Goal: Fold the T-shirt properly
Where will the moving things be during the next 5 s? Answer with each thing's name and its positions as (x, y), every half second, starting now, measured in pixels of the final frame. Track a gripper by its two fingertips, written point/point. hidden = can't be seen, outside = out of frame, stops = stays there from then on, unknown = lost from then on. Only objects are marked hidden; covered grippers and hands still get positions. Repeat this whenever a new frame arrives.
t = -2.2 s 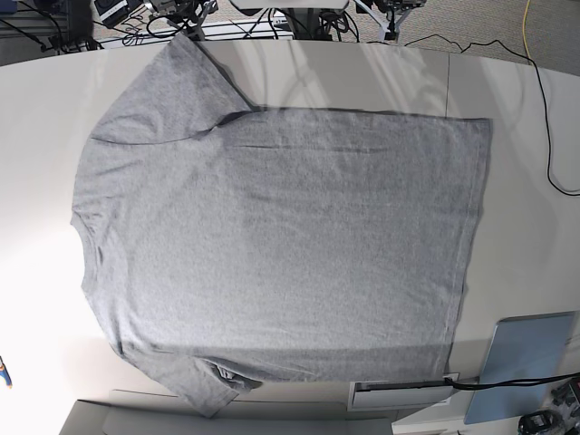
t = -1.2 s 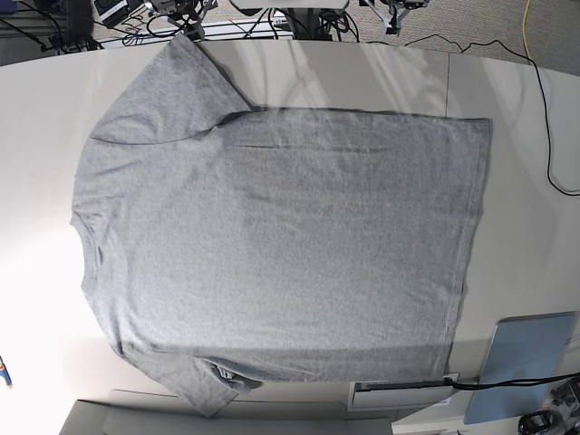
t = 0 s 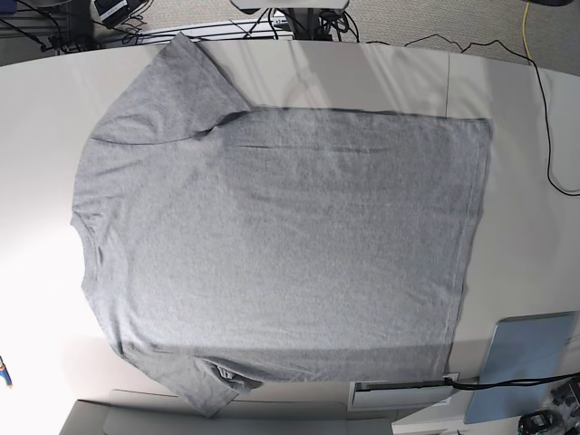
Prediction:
grey T-shirt: (272, 234) (272, 234) (272, 234) (272, 234) (271, 235) (270, 236) (270, 236) (270, 237) (268, 236) (267, 219) (269, 197)
robot's left gripper: outside (494, 60)/(473, 44) (494, 109)/(480, 88) (473, 137)/(461, 117) (476, 158)/(464, 138) (467, 137)/(466, 135) (461, 137)/(460, 135) (460, 140)/(459, 138) (460, 140)/(459, 138) (460, 101)/(459, 99) (476, 60)/(475, 58)
robot's right gripper: outside (104, 40)/(85, 56) (92, 68)/(74, 86) (91, 67)/(73, 85) (86, 68)/(69, 86) (95, 75)/(83, 96) (110, 82)/(101, 103) (139, 95)/(133, 115) (135, 115)/(135, 118) (112, 87)/(111, 89) (119, 59)/(118, 61)

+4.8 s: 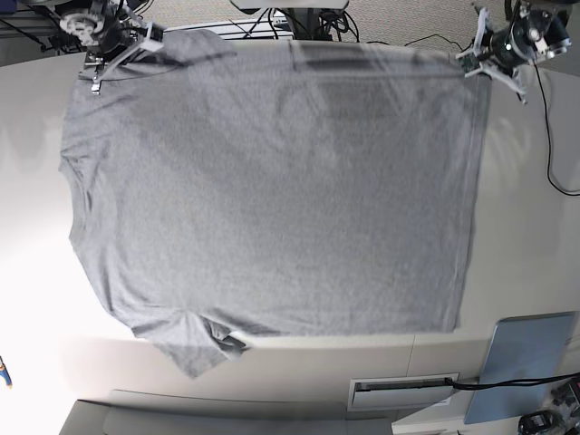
grey T-shirt: (268, 194) (270, 201) (271, 213) (272, 219) (274, 224) (274, 224) (274, 227) stops
robot's left gripper: (471, 68)/(470, 66) (485, 101)/(483, 99) (478, 131)/(476, 130) (477, 154)/(475, 152) (477, 154)/(475, 152) (478, 162)/(476, 161) (480, 180)/(479, 178) (486, 187)/(484, 186) (487, 193)/(484, 191) (496, 198)/(473, 180) (450, 167)/(449, 167)
robot's right gripper: (115, 62)/(115, 64) (110, 99)/(109, 101) (114, 155)/(113, 157) (122, 179)/(121, 181) (125, 200)/(124, 202) (130, 201)/(129, 203) (125, 205)/(124, 207) (125, 205)/(124, 206) (125, 204)/(124, 206) (121, 206)/(107, 224) (96, 186)/(96, 186)

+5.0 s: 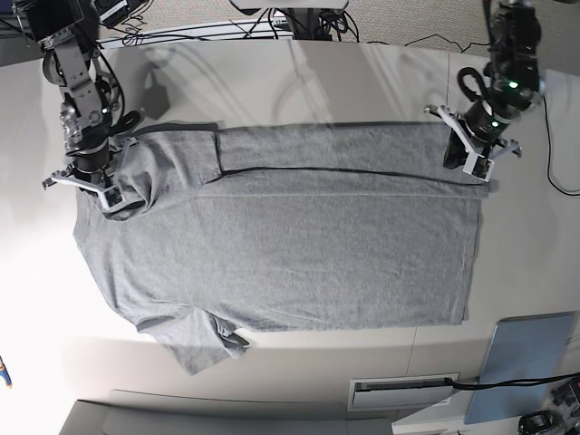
grey T-shirt: (274, 229) (274, 222) (281, 179) (275, 164) stops
robot's left gripper: (450, 167)/(449, 167) (432, 136)/(431, 136) (447, 78)/(447, 78) (445, 68)/(444, 68) (456, 78)/(456, 78) (490, 191)/(462, 186) (482, 252)/(458, 252) (491, 262)/(468, 265) (471, 254)/(452, 255) (460, 251)/(459, 251) (461, 251)/(459, 251)
robot's right gripper: (96, 186)/(96, 186) (101, 148)/(101, 148) (110, 102)/(110, 102) (103, 81)/(103, 82) (99, 108)/(98, 108) (93, 183)/(62, 195) (104, 197)/(72, 207) (138, 195)/(109, 207) (134, 223)/(104, 234) (123, 252)/(96, 259) (143, 278)/(119, 278)

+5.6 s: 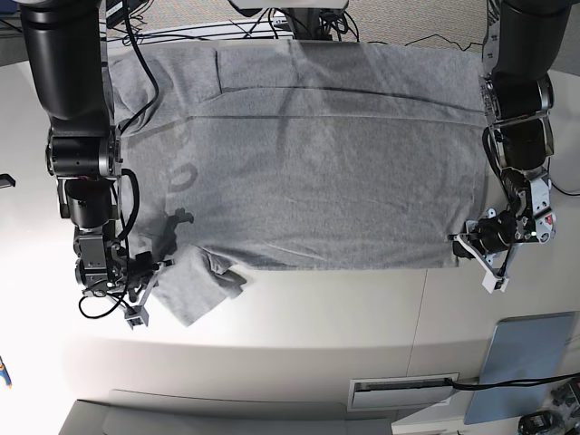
grey T-shirt: (275, 160) (277, 162) (280, 149) (280, 130) (277, 115) (277, 113) (278, 113) (279, 113) (279, 112) (302, 113) (305, 113)
robot's left gripper: (461, 251)/(459, 251) (467, 250)/(465, 251) (483, 240)/(481, 240) (489, 174)/(488, 174) (484, 144)/(482, 143) (482, 140)/(481, 139) (483, 139)/(482, 139) (489, 135)/(474, 131) (487, 121)/(473, 119) (491, 126)/(488, 126) (498, 147)/(494, 146)
robot's right gripper: (148, 267)/(136, 269) (138, 270)/(137, 270) (111, 265)/(109, 266) (98, 179)/(96, 180) (96, 115)/(94, 116) (102, 97)/(100, 97) (113, 90)/(89, 102) (115, 96)/(91, 108) (118, 103)/(94, 115) (119, 105)/(95, 117) (122, 120)/(98, 132)

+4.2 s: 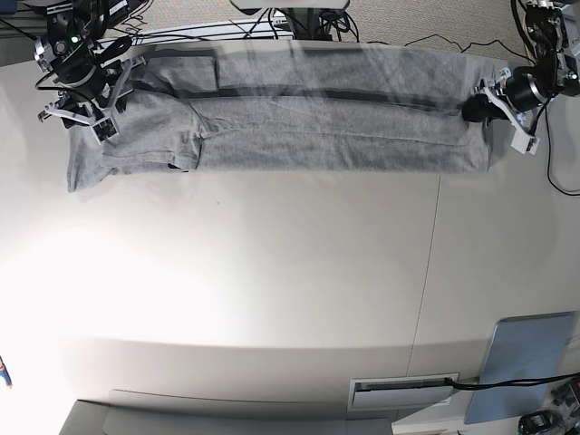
grey T-shirt: (279, 111) (317, 113) (297, 113) (270, 113) (256, 114) stops
robot's left gripper: (476, 122)/(468, 121) (519, 133)/(515, 134) (453, 134)/(449, 132) (335, 131)/(331, 129) (312, 131)/(307, 129) (313, 136)/(287, 121) (343, 148)/(342, 148) (290, 156)/(289, 156) (323, 193)/(321, 192) (335, 168)/(312, 151) (324, 158)/(301, 141)
robot's right gripper: (119, 104)/(95, 116) (122, 111)/(98, 124) (121, 128)/(97, 140) (120, 135)/(95, 147) (119, 133)/(94, 145) (119, 133)/(94, 145) (118, 132)/(94, 144) (118, 131)/(93, 143) (118, 131)/(93, 143) (87, 132)/(64, 136) (104, 118)/(85, 119)

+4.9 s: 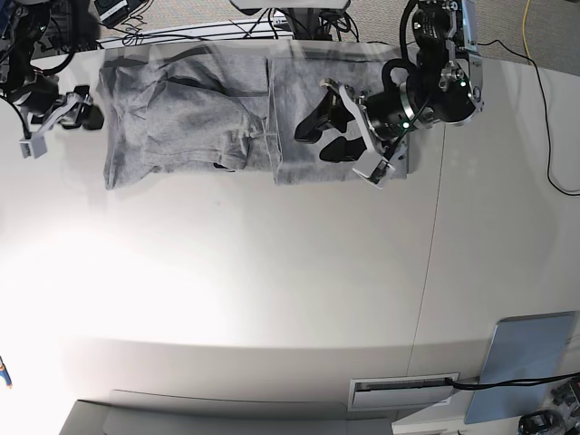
grey T-shirt: (255, 115) (255, 115) (252, 116) (243, 117) (234, 118) (231, 121) (243, 127) (272, 122) (281, 126) (288, 129) (286, 129)
robot's left gripper: (324, 158)/(301, 141) (324, 159)/(300, 141) (324, 159)/(301, 141) (328, 159)/(304, 141) (328, 159)/(304, 141) (366, 161)/(340, 147) (368, 147)/(343, 136) (364, 145)/(340, 134) (364, 145)/(340, 134) (401, 150)/(375, 140) (324, 128)/(319, 124)
robot's right gripper: (103, 122)/(84, 122) (126, 119)/(106, 119) (135, 121)/(120, 119) (147, 115)/(133, 114) (162, 116)/(154, 117) (100, 148)/(98, 149) (206, 158)/(203, 159) (297, 134)/(293, 136) (331, 121)/(311, 137) (345, 115)/(325, 133) (215, 192)/(211, 194)

